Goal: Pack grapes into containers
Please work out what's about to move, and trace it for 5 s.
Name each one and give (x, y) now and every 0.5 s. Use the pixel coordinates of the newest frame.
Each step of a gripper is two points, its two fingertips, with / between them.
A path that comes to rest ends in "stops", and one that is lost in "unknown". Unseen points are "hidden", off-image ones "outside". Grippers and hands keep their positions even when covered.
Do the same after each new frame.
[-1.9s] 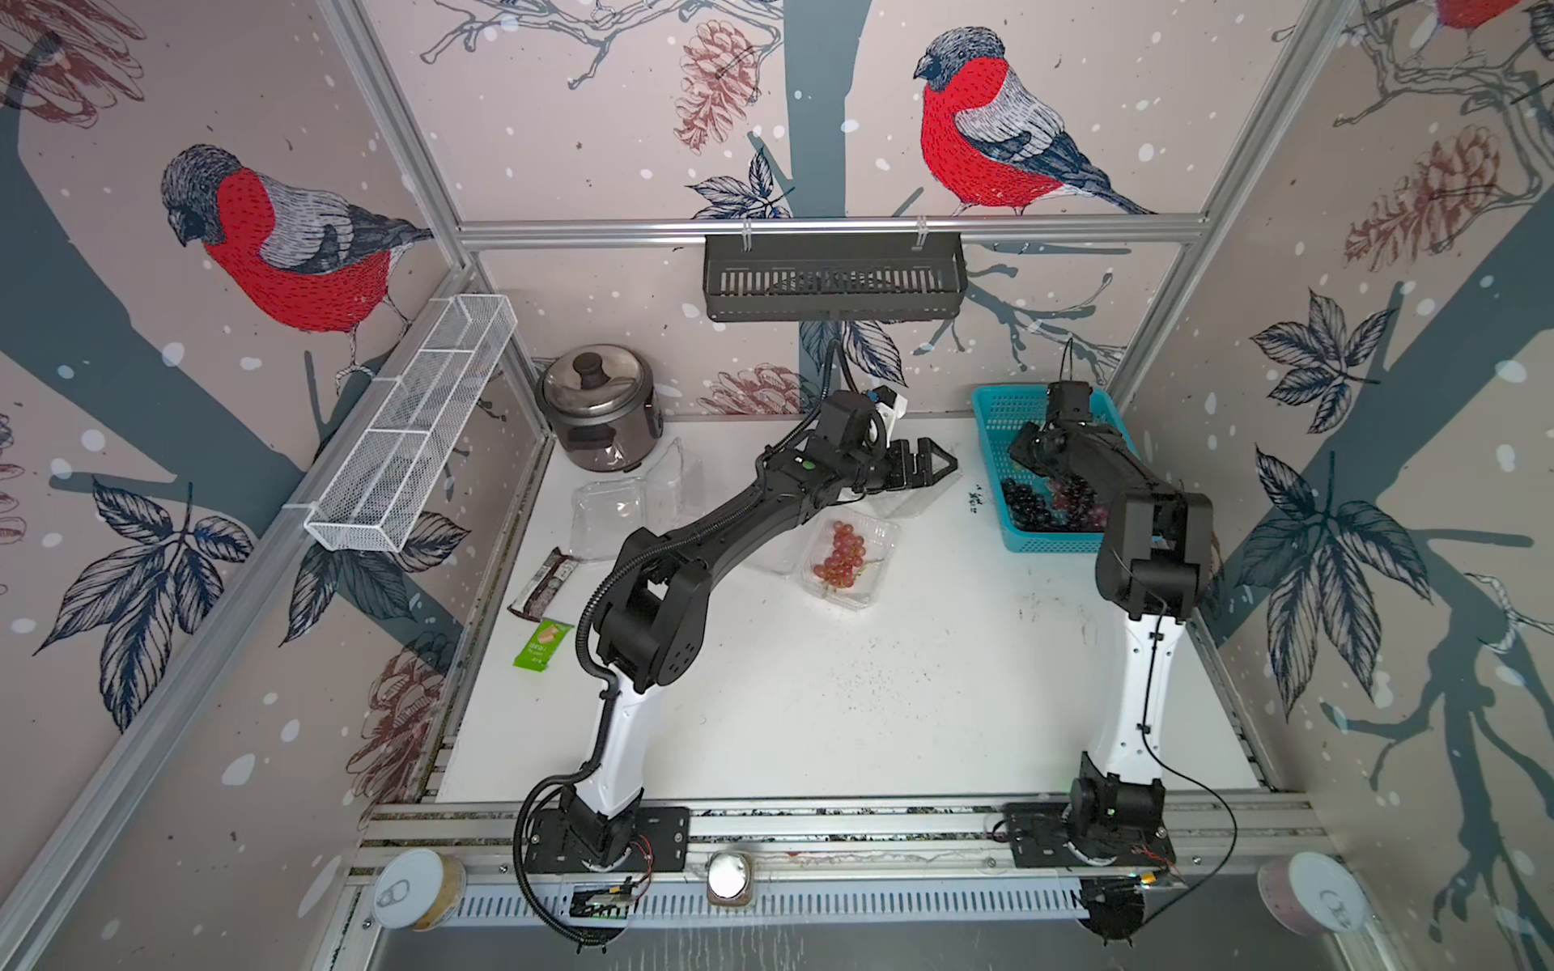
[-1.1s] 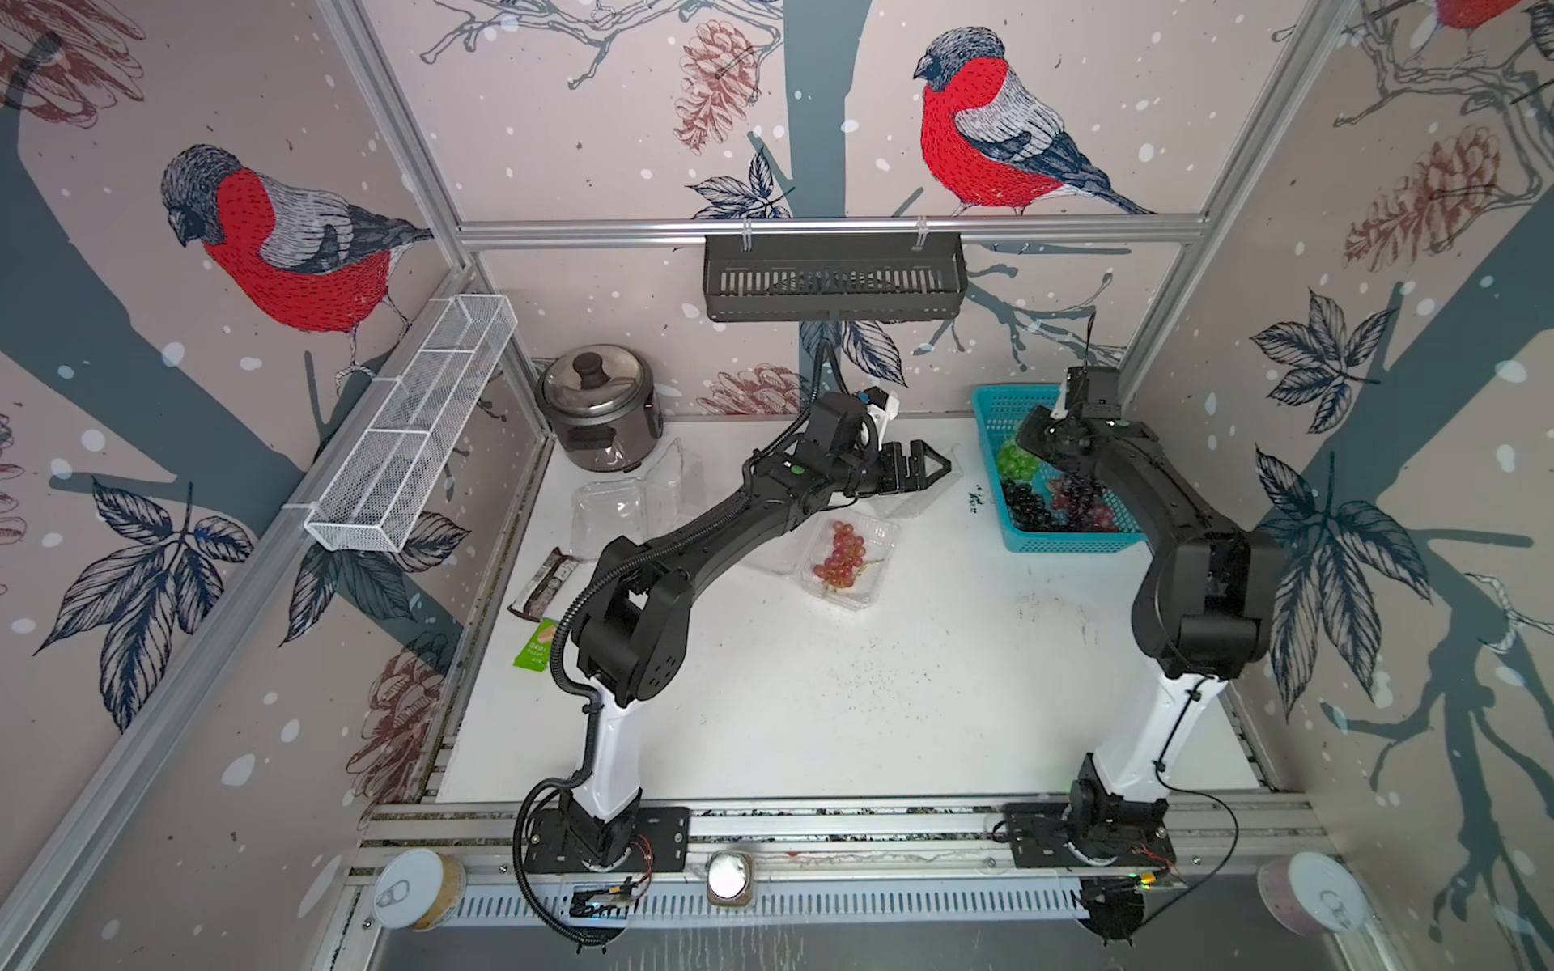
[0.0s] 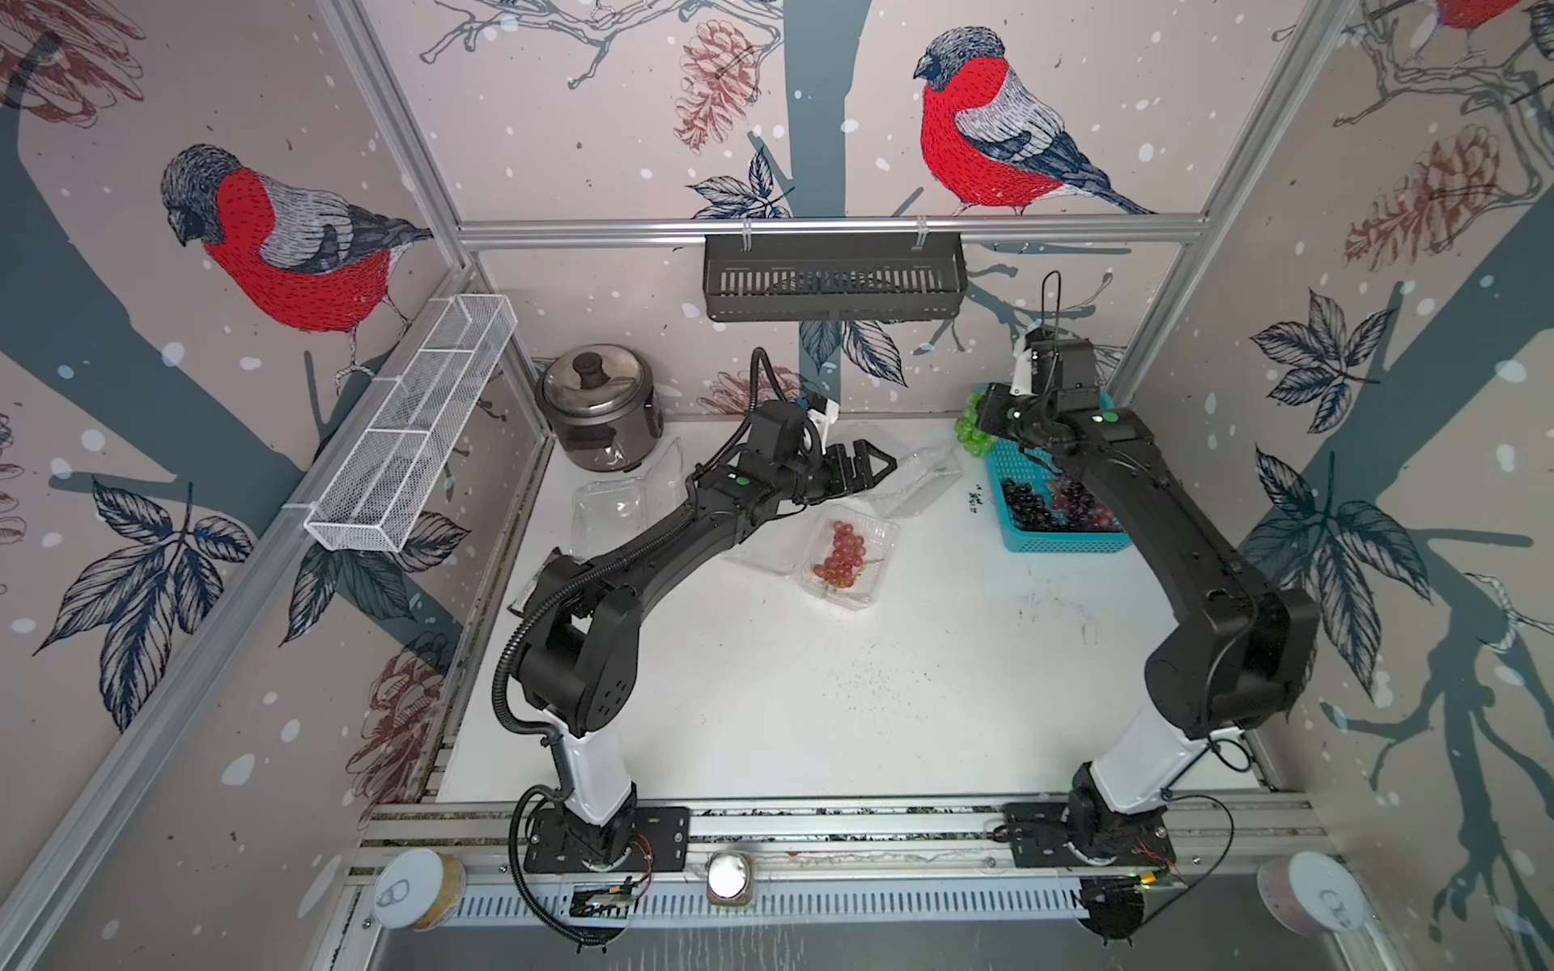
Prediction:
green grape bunch: (976, 427) (891, 473) (862, 536) (867, 534) (868, 528) (859, 531) (851, 552) (853, 564) stops
robot's left gripper: (854, 478)/(894, 464) (814, 507)/(853, 490) (798, 525)/(834, 505) stops
robot's right gripper: (978, 405)/(988, 408) (895, 455)/(905, 455) (865, 513)/(875, 512) (872, 506)/(882, 506) (873, 504)/(882, 503) (853, 545)/(863, 544) (846, 583)/(857, 583) (841, 568)/(865, 567) (850, 534)/(886, 535) (831, 565)/(863, 568) (844, 519)/(878, 525)

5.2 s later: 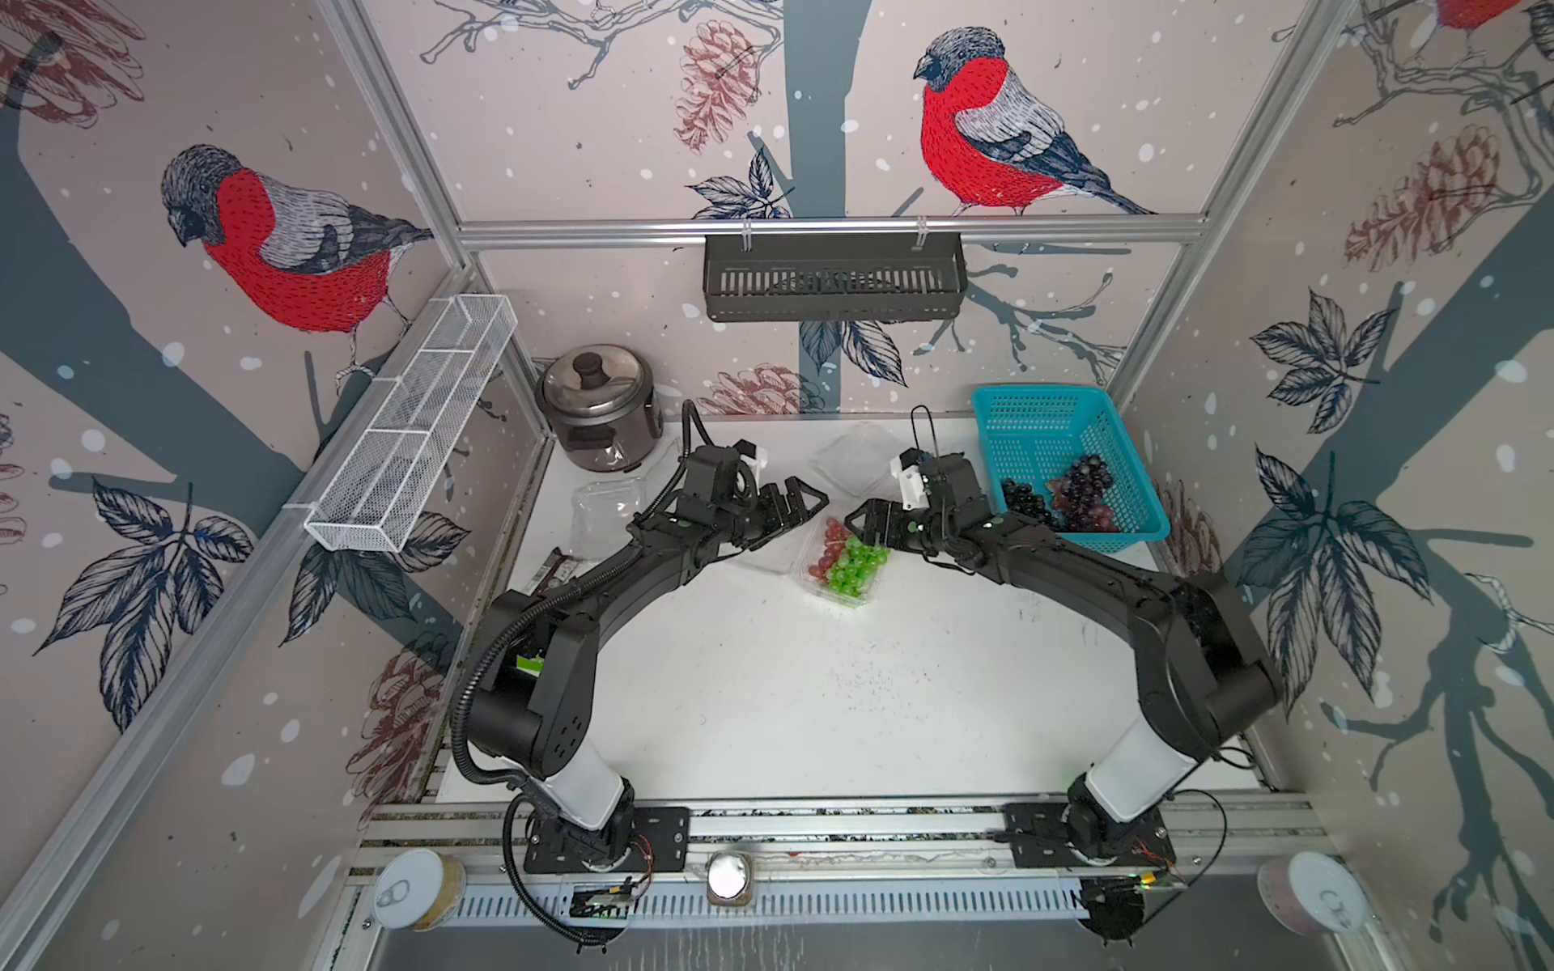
robot's left gripper: (789, 521)/(826, 500) (787, 525)/(824, 503) (786, 527)/(823, 506) (773, 529)/(811, 506) (771, 534)/(809, 511) (763, 547)/(802, 524) (765, 552)/(804, 528) (769, 538)/(808, 513) (786, 508)/(823, 482) (809, 522)/(843, 496) (816, 521)/(847, 493)
robot's right gripper: (847, 521)/(884, 528) (822, 549)/(858, 554) (833, 532)/(873, 539) (826, 565)/(867, 568) (820, 552)/(860, 557) (837, 533)/(877, 540) (839, 550)/(879, 557) (837, 542)/(877, 549) (834, 542)/(875, 548) (818, 543)/(859, 548) (813, 536)/(853, 544)

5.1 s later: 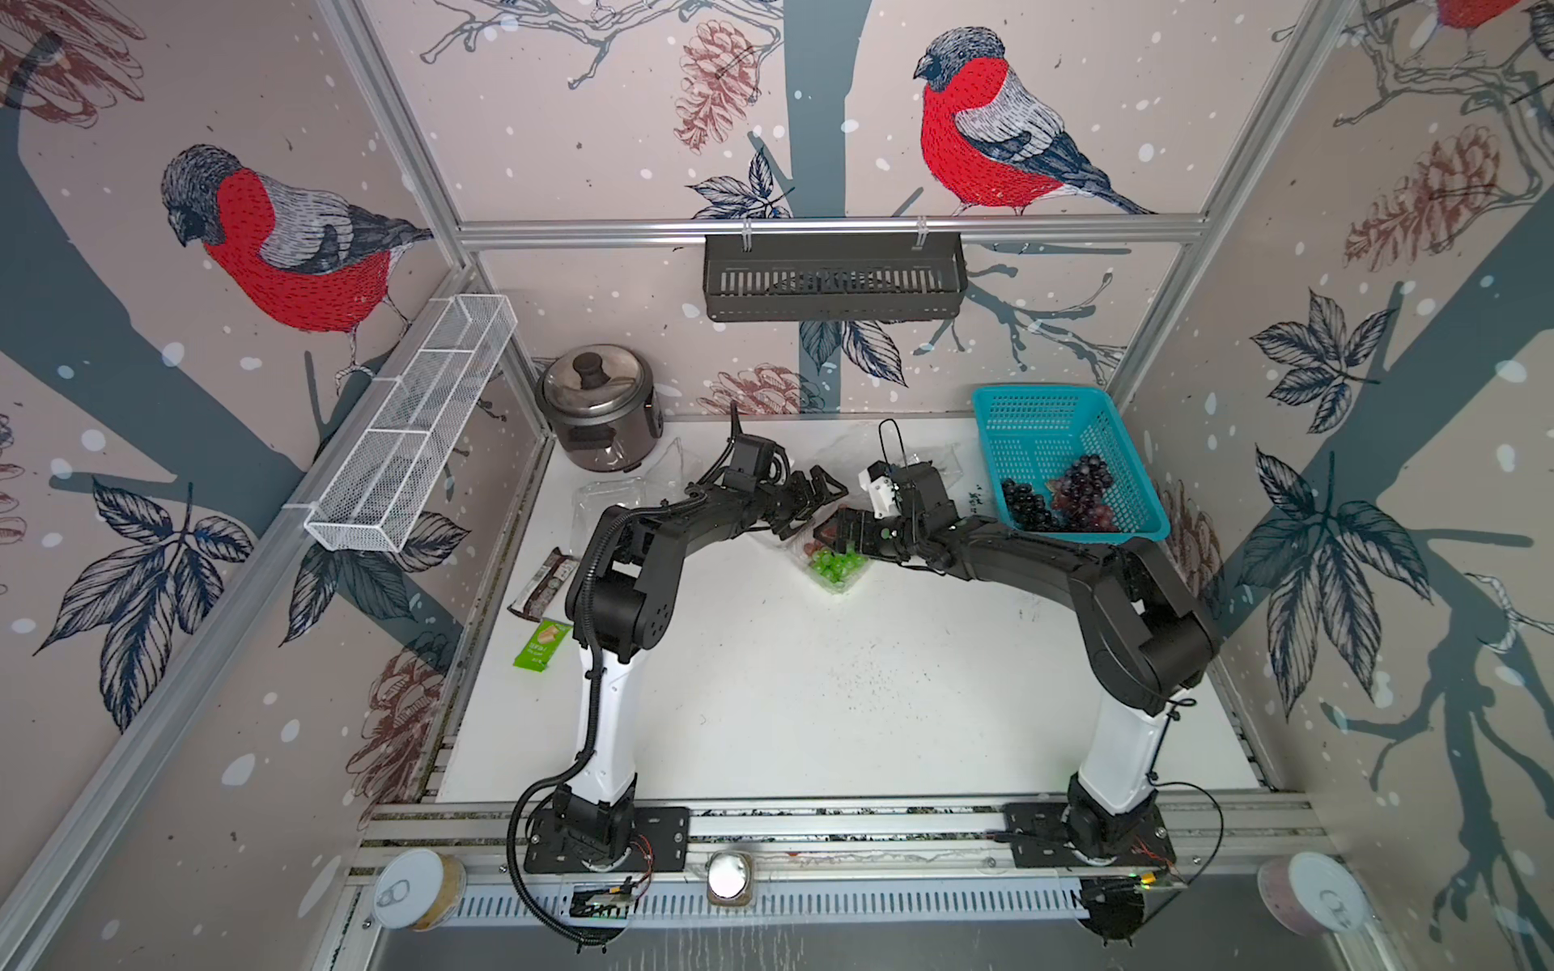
green grape bunch: (838, 563) (884, 573) (882, 576) (880, 576) (879, 575) (874, 574) stops
clear clamshell container: (813, 532) (843, 546) (841, 544) (840, 544) (840, 544) (839, 542) (838, 539) (844, 545) (853, 558) stops
red grape bunch: (825, 539) (860, 556) (861, 552) (862, 551) (862, 551) (857, 549) (847, 546) stops
robot's left gripper: (816, 520)/(848, 493) (821, 527)/(852, 499) (814, 500)/(849, 475) (769, 559)/(811, 536) (773, 564)/(810, 535) (783, 543)/(814, 513) (784, 505)/(815, 480) (809, 485)/(845, 468) (844, 512)/(884, 499) (862, 542)/(900, 528) (859, 550)/(897, 534)
robot's right gripper: (815, 533)/(855, 541) (836, 518)/(876, 526) (857, 526)/(898, 533) (892, 547)/(934, 557) (887, 553)/(927, 566) (882, 547)/(920, 562) (867, 545)/(904, 561) (872, 542)/(907, 561) (908, 531)/(943, 553) (905, 529)/(940, 550) (888, 532)/(922, 552)

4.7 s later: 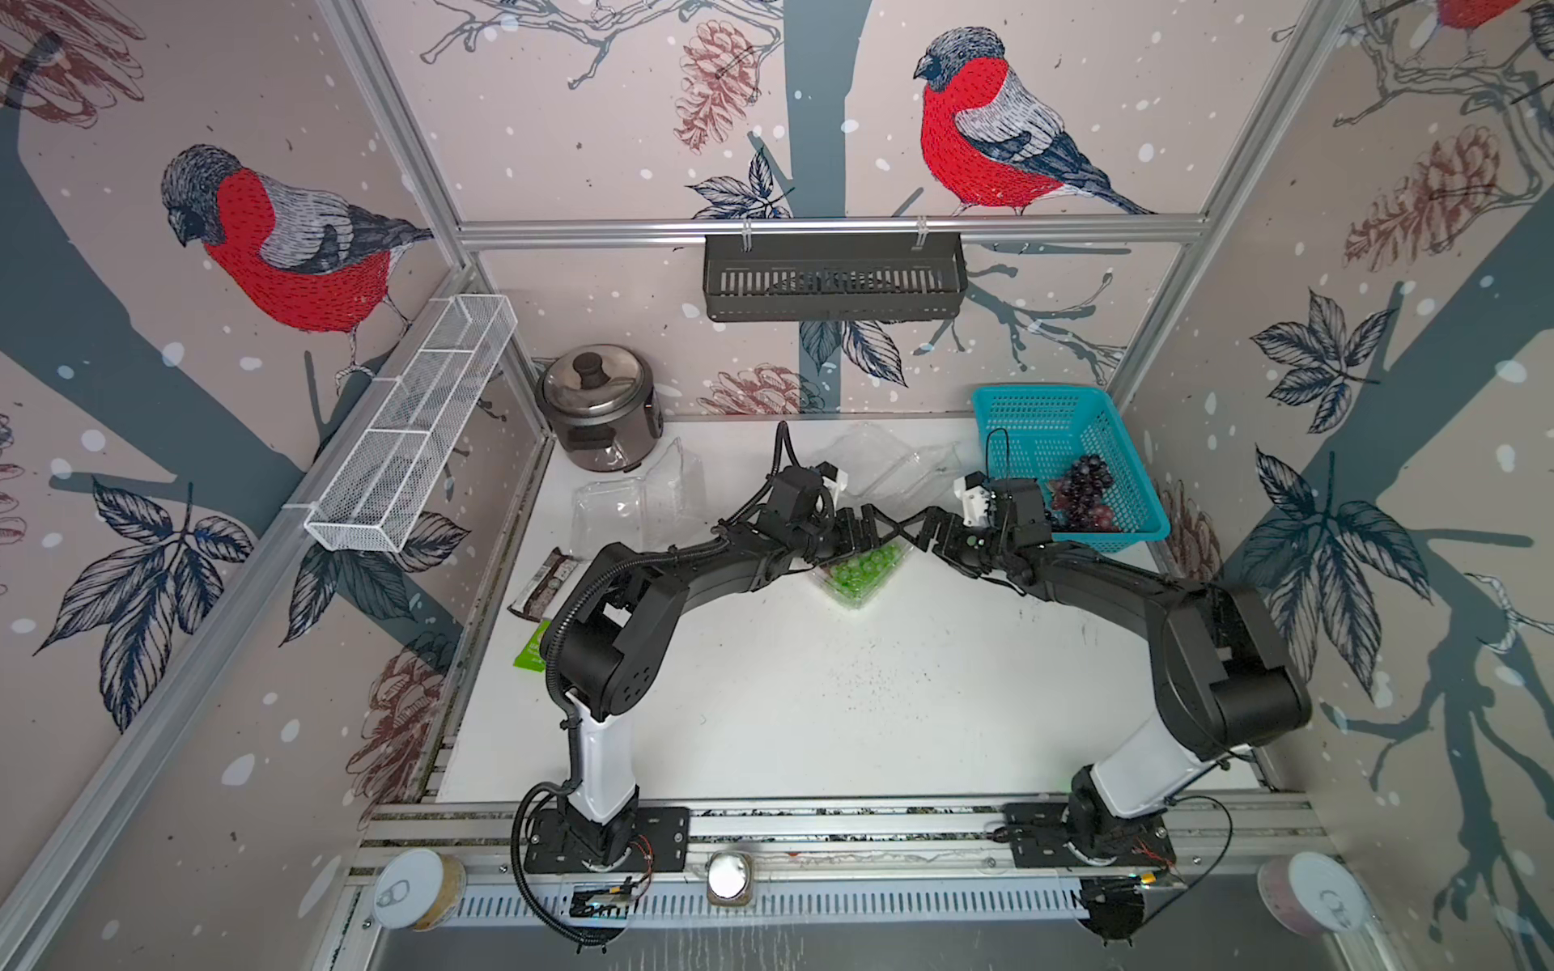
green grape bunch: (864, 570) (862, 573) (853, 583) (843, 593) stops
clear clamshell container: (857, 566) (855, 568) (845, 577) (836, 587) stops
red grape bunch: (845, 551) (843, 553) (833, 564) (824, 574) stops
robot's left gripper: (862, 545)/(900, 531) (858, 552)/(896, 536) (839, 546)/(877, 529) (836, 543)/(874, 525) (837, 555)/(875, 538) (836, 555)/(875, 538) (836, 555)/(875, 538) (836, 555)/(875, 538) (836, 557)/(874, 539) (835, 557)/(873, 540) (822, 528)/(863, 513)
robot's right gripper: (898, 528)/(933, 549) (881, 529)/(911, 546) (874, 553)/(900, 565) (858, 573)/(881, 589) (891, 557)/(911, 574) (893, 572)/(905, 586) (894, 568)/(899, 578) (889, 568)/(893, 576) (888, 570)/(889, 575) (888, 574)/(889, 577) (890, 552)/(897, 568)

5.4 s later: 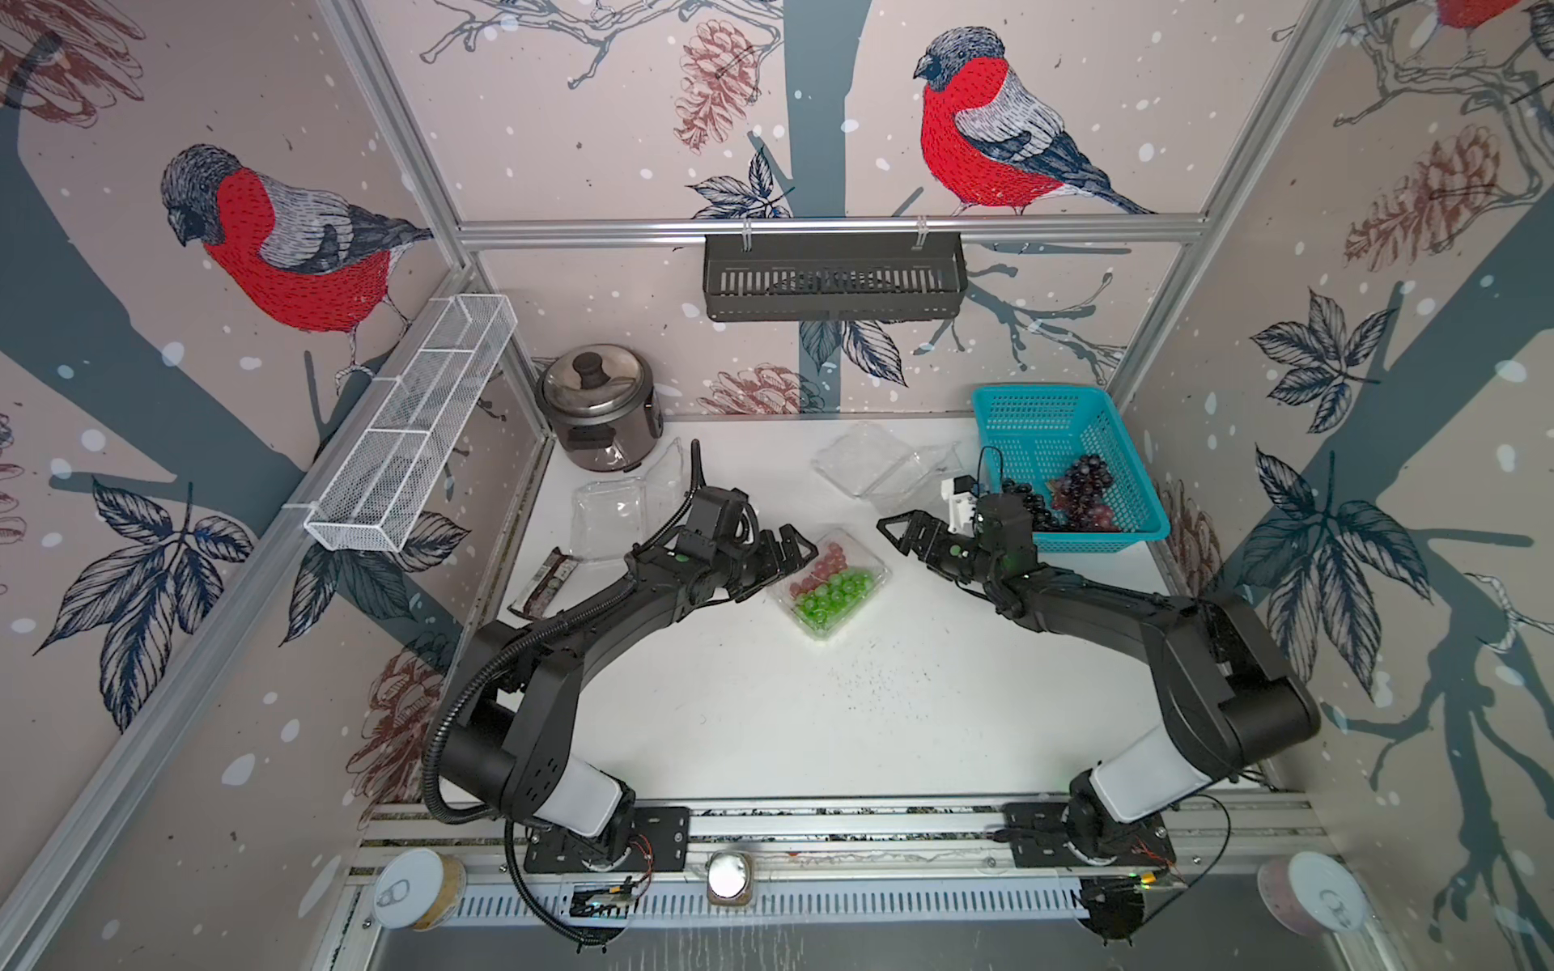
green grape bunch: (835, 597) (835, 600) (851, 591) (862, 580) (840, 580) stops
clear clamshell container: (828, 585) (830, 585) (850, 582) (867, 573) (847, 568) stops
red grape bunch: (818, 570) (821, 570) (842, 565) (864, 558) stops
robot's left gripper: (774, 576)/(816, 552) (766, 609)/(805, 579) (791, 580)/(827, 549) (822, 533)/(858, 506) (780, 573)/(818, 549) (773, 578)/(795, 560) (780, 575)/(792, 563) (783, 574)/(791, 566) (786, 570)/(791, 564) stops
robot's right gripper: (879, 525)/(910, 544) (865, 552)/(907, 562) (867, 551)/(907, 561) (888, 549)/(926, 565) (864, 573)/(897, 594) (876, 561)/(909, 581) stops

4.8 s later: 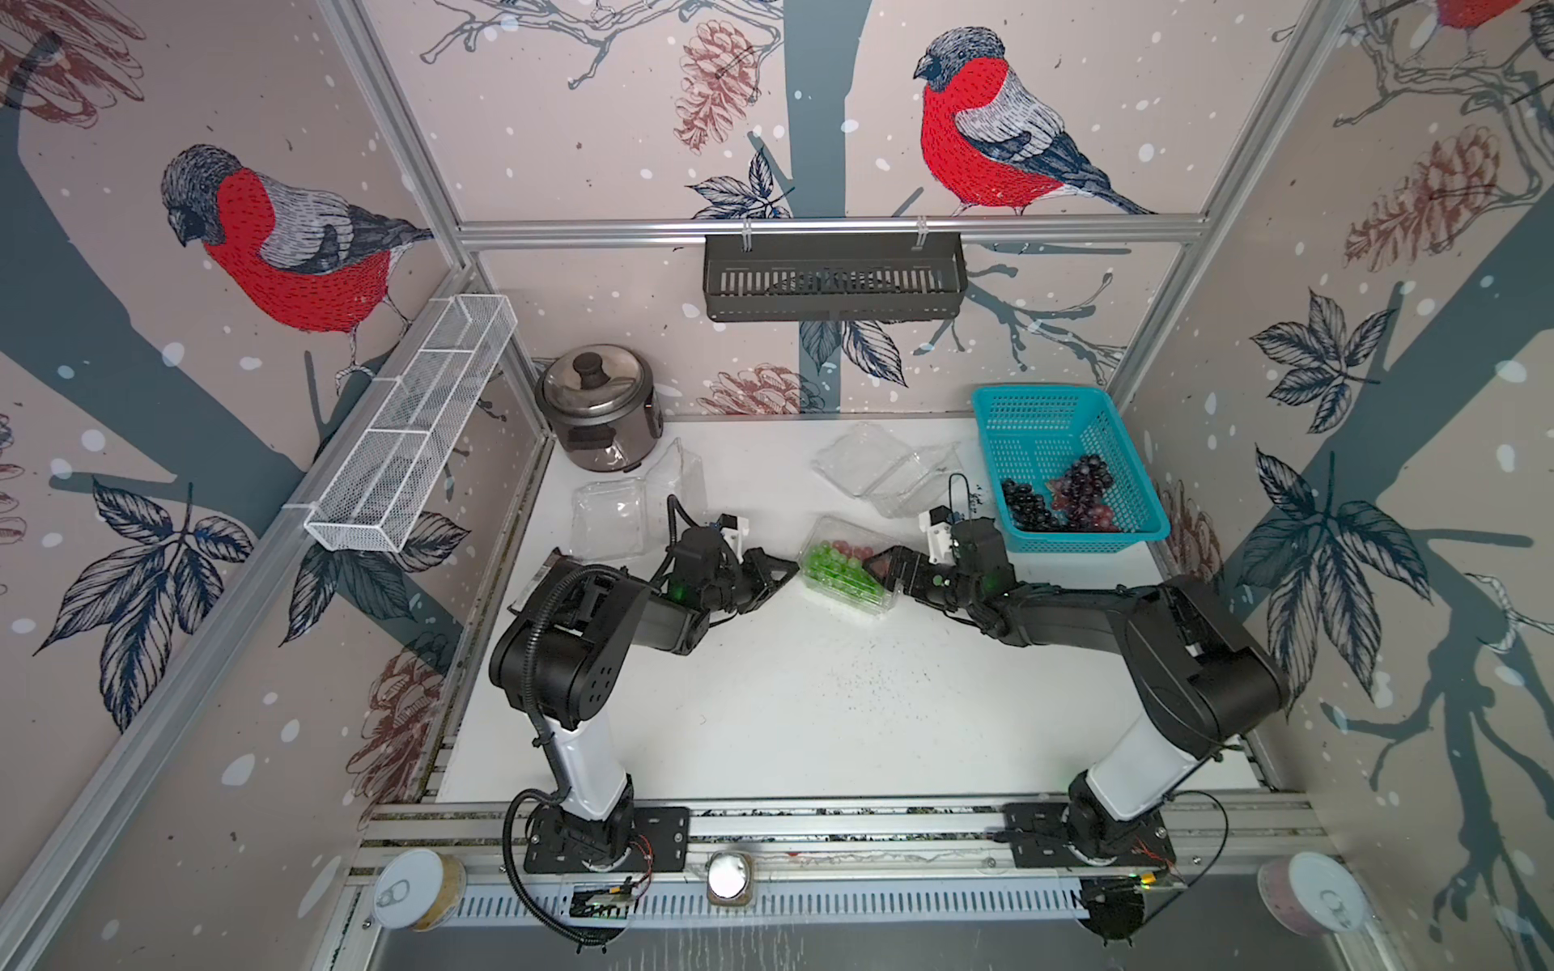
green grape bunch: (843, 575) (843, 575) (844, 573) (847, 573) (831, 568) (805, 562) (787, 534) (784, 505) stops
clear clamshell container: (850, 566) (851, 565) (852, 564) (852, 563) (836, 561) (810, 557) (792, 529) (789, 500) (791, 491) stops
red grape bunch: (857, 556) (858, 555) (859, 554) (860, 552) (844, 548) (820, 542) (801, 518) (801, 490) (805, 481) stops
robot's left gripper: (795, 571)/(798, 568) (799, 571)/(801, 568) (800, 571)/(802, 569) (791, 569)/(800, 563) (781, 548)/(818, 529) (763, 547)/(799, 524) (751, 524)/(787, 498) (750, 493)/(784, 467) (749, 486)/(784, 460) (739, 468)/(779, 443) (779, 478)/(822, 457)
robot's right gripper: (865, 564)/(900, 579) (865, 565)/(900, 580) (864, 566)/(899, 581) (870, 558)/(904, 574) (860, 568)/(896, 581) (821, 551)/(857, 564) (794, 512)/(828, 529) (791, 476)/(822, 495) (802, 472)/(836, 490) (819, 442)/(860, 457) (879, 449)/(928, 455)

